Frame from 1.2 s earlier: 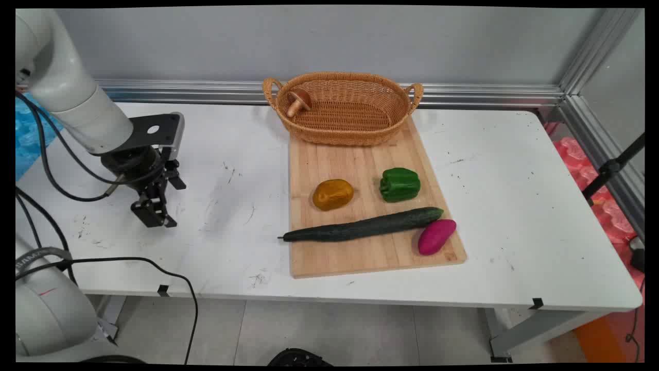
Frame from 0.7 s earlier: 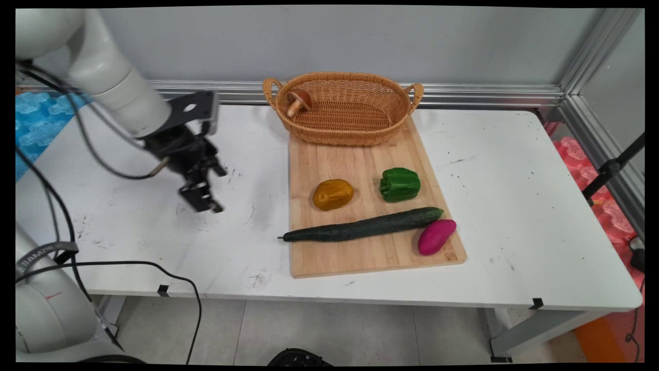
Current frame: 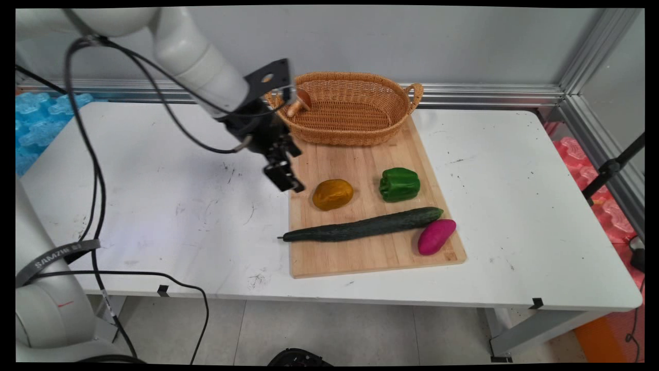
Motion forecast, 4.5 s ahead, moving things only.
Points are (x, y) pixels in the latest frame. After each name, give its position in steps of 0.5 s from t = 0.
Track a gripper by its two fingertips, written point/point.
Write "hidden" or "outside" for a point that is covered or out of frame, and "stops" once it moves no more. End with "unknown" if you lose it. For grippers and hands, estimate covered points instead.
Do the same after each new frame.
yellow-brown potato: (333, 194) (333, 194) (333, 194) (335, 193) (342, 180) (363, 134) (374, 92) (359, 75) (346, 80) (341, 85)
black robot gripper: (302, 190)/(300, 154) (325, 195)/(320, 161) (340, 199)/(333, 168) (342, 201)/(336, 177) (349, 191)/(343, 171) (370, 145)/(363, 125) (381, 103)/(374, 82) (366, 85)/(360, 66) (353, 89)/(347, 71) (347, 94)/(342, 75)

